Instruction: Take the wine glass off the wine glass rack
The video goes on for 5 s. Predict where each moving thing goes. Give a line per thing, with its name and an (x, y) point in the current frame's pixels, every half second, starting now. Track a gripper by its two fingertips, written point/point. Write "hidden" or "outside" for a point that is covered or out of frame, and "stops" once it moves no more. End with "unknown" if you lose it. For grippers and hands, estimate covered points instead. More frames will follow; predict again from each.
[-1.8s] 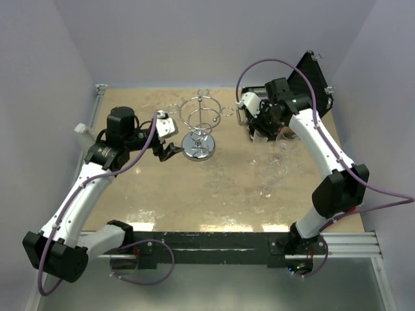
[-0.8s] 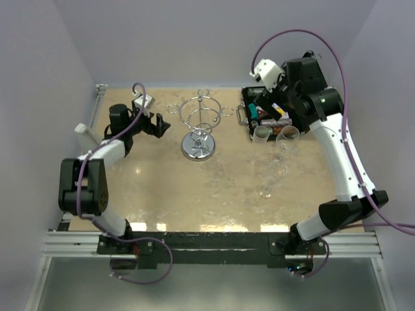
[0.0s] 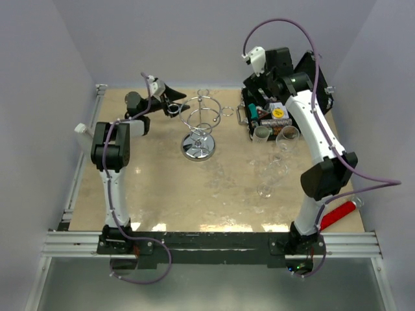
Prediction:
clear stemmed wine glass: (202, 111) (202, 111) (202, 111) (202, 111) (202, 110) (194, 102) (168, 87) (147, 73) (157, 84) stops
robot's left gripper: (187, 96)/(190, 106) (199, 95)/(200, 103) (203, 97)/(204, 104) (205, 99)/(205, 100) (209, 95)/(209, 96) (200, 87)/(200, 88) (167, 68)/(168, 68) (140, 45)/(142, 45) (152, 66)/(153, 66) (152, 66)/(153, 66) (149, 62)/(150, 62)
robot's right gripper: (261, 95)/(281, 79) (260, 94)/(280, 78) (261, 95)/(280, 79) (261, 96)/(279, 80) (260, 96)/(279, 80) (258, 97)/(276, 82) (250, 70)/(270, 53) (219, 78)/(235, 51) (183, 112)/(190, 90) (177, 117)/(180, 100) (175, 107)/(179, 97)

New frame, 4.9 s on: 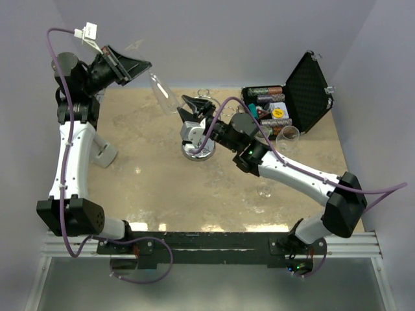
clear stemmed wine glass: (158, 84) (151, 80) (148, 85) (150, 58) (169, 89) (218, 153) (229, 164) (238, 164) (237, 165) stops
robot's left gripper: (150, 63)/(150, 63) (145, 61)/(145, 61) (136, 70)/(137, 68) (126, 101)/(144, 101) (76, 89)/(109, 94) (80, 99)/(113, 104) (104, 110)/(130, 119) (111, 115)/(136, 124) (117, 117)/(140, 126) (120, 114)/(142, 123) (123, 113)/(144, 122)
robot's right gripper: (177, 108)/(181, 97) (170, 104)/(172, 100) (167, 91)/(167, 91) (165, 61)/(165, 61) (179, 80)/(179, 80) (221, 140)/(221, 140) (234, 159)/(234, 159) (241, 153)/(241, 153) (239, 156)/(239, 155) (238, 155)/(239, 151) (238, 149)/(240, 141)

